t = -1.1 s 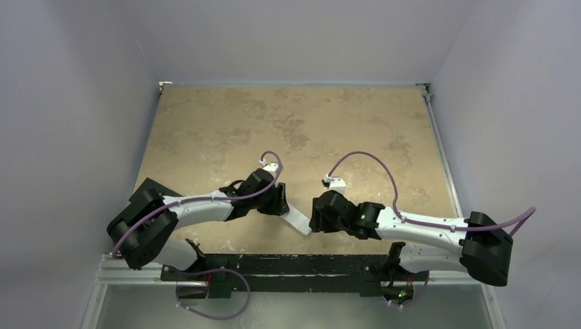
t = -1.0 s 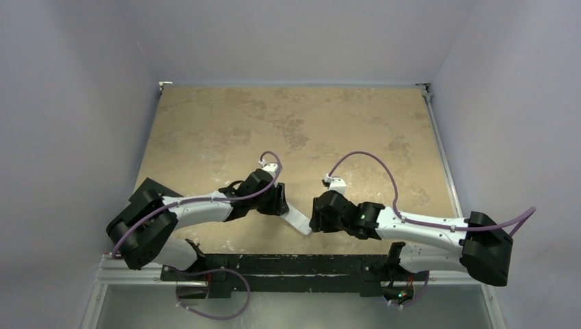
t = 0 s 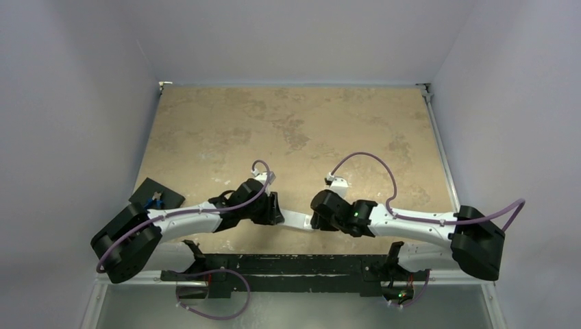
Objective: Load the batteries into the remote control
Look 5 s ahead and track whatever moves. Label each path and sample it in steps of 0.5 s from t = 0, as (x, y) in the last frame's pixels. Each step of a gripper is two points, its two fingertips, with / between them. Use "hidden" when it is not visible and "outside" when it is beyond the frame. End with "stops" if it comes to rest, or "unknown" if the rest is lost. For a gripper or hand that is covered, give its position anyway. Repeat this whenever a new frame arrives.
robot's left gripper: (277, 219)/(284, 220) (276, 221)/(282, 222) (276, 222)/(282, 223) (276, 222)/(283, 223) (276, 222)/(283, 223) (275, 221)/(284, 222) (268, 218)/(279, 219) (265, 203)/(278, 205) (251, 183)/(274, 185) (234, 169)/(263, 171) (231, 166)/(260, 169)
robot's right gripper: (312, 221)/(320, 222) (312, 221)/(319, 222) (312, 221)/(317, 221) (312, 221)/(315, 221) (312, 221)/(313, 221) (310, 220)/(314, 221) (311, 215)/(320, 215) (309, 200)/(329, 198) (313, 188)/(340, 183) (328, 169)/(357, 168) (338, 164)/(368, 165)

